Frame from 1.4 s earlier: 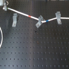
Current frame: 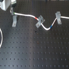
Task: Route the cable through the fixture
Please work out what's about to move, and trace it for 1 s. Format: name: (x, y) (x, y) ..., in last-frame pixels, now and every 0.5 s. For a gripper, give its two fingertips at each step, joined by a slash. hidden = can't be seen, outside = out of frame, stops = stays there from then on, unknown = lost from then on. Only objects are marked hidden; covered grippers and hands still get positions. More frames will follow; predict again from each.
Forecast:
white cable with colored bands: (40, 22) (40, 21) (38, 20)
robot gripper: (13, 15)/(13, 13) (12, 15)/(13, 13) (10, 16)/(11, 14)

